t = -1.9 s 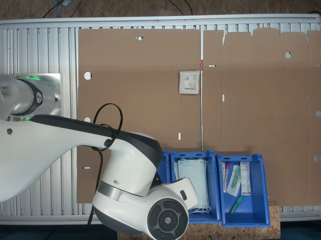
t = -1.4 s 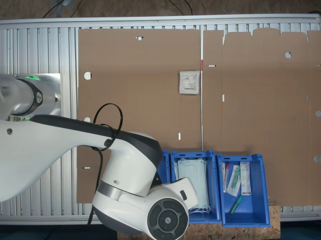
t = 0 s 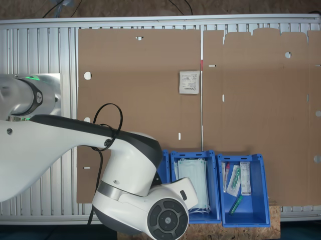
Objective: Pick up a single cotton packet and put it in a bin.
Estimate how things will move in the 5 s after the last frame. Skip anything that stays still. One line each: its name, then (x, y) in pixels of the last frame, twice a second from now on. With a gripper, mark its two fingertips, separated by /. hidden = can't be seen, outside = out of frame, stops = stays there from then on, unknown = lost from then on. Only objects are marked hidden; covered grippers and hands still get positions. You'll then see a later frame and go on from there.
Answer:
gripper: (166, 191)/(142, 203) (166, 191)/(142, 203) (167, 191)/(142, 203) (173, 179)/(149, 192) (188, 142)/(164, 157) (194, 116)/(171, 131) (198, 106)/(175, 120) (197, 94)/(175, 107) (197, 90)/(176, 102) (200, 88)/(181, 99) (200, 82)/(180, 93)

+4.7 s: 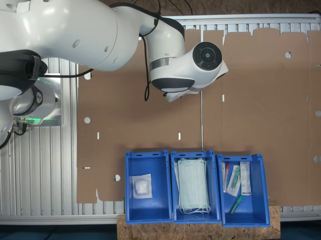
gripper: (200, 86)/(181, 97) (200, 81)/(181, 91) (201, 79)/(182, 89) (199, 80)/(181, 89) (199, 80)/(181, 89) (199, 80)/(181, 89) (199, 80)/(181, 89) (198, 80)/(182, 88) (191, 84)/(189, 85) stops

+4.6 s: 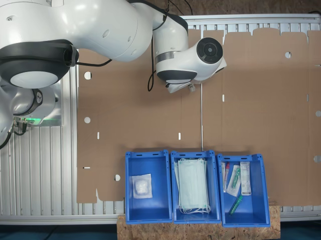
white printed cotton packet: (191, 80) (192, 77) hidden hidden hidden hidden hidden hidden hidden hidden (151, 171)
gripper: (191, 84)/(189, 85) (191, 80)/(188, 82) (195, 84)/(191, 85) (172, 119)/(169, 120) (157, 160)/(154, 161) (152, 182)/(149, 184) (155, 186)/(151, 188) (156, 187)/(153, 189) (157, 189)/(153, 190) (160, 187)/(150, 192) (166, 185)/(144, 195)

